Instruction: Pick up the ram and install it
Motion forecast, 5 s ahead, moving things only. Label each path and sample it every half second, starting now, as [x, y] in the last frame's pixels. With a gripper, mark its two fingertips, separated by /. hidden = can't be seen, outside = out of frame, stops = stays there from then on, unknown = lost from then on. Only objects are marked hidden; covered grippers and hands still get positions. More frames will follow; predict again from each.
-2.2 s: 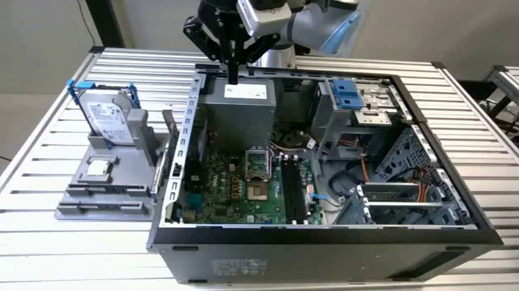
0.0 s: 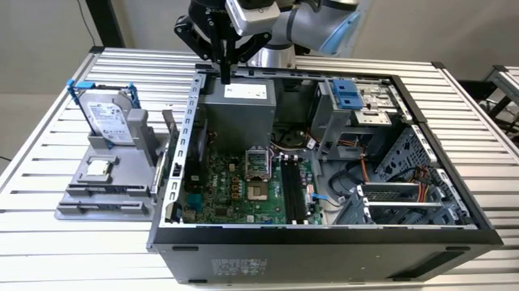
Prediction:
gripper: [228, 82]/[228, 82] [225, 82]/[225, 82] [222, 81]/[222, 81] [219, 81]/[219, 81] [215, 81]/[215, 81] [209, 80]/[209, 80] [204, 79]/[204, 79] [199, 79]/[199, 79] [194, 78]/[194, 78] [190, 77]/[190, 77] [185, 77]/[185, 77]

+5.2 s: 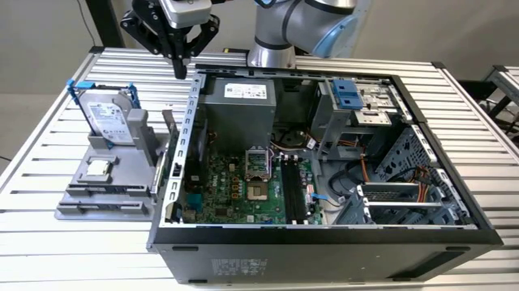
gripper: [183, 76]/[183, 76] [178, 76]/[178, 76] [173, 75]/[173, 75] [168, 75]/[168, 75] [162, 74]/[162, 74] [157, 73]/[157, 73] [152, 73]/[152, 73] [147, 72]/[147, 72] [143, 71]/[143, 71] [138, 70]/[138, 70] [132, 70]/[132, 70]

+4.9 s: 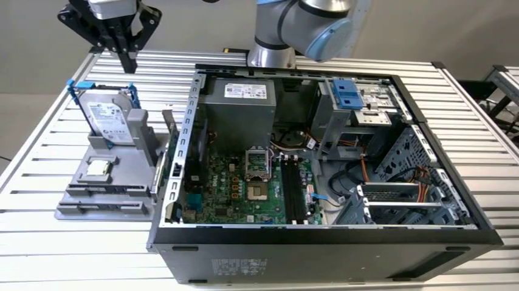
gripper: [133, 70]/[133, 70] [126, 70]/[126, 70] [118, 69]/[118, 69] [111, 68]/[111, 68] [105, 67]/[105, 67] [100, 65]/[100, 65] [97, 65]/[97, 65] [96, 64]/[96, 64] [95, 64]/[95, 64] [92, 66]/[92, 66] [91, 69]/[91, 69]

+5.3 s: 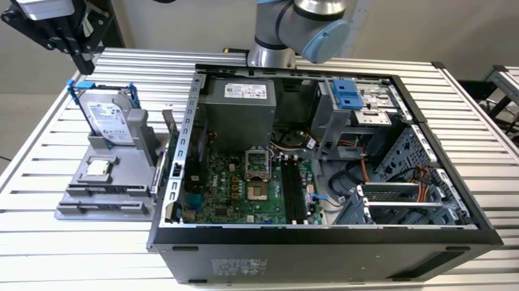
gripper: [89, 72]/[89, 72] [87, 76]/[87, 76] [84, 81]/[84, 81] [82, 85]/[82, 85] [80, 90]/[80, 90] [78, 94]/[78, 94] [76, 99]/[76, 99] [73, 103]/[73, 103] [71, 108]/[71, 108] [69, 112]/[69, 112] [66, 117]/[66, 117]

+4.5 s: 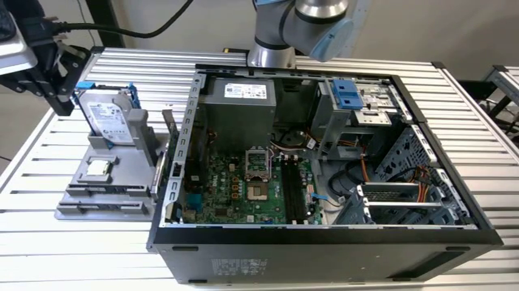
gripper: [69, 112]/[69, 112] [66, 117]/[66, 117] [64, 122]/[64, 122] [63, 124]/[63, 124] stops

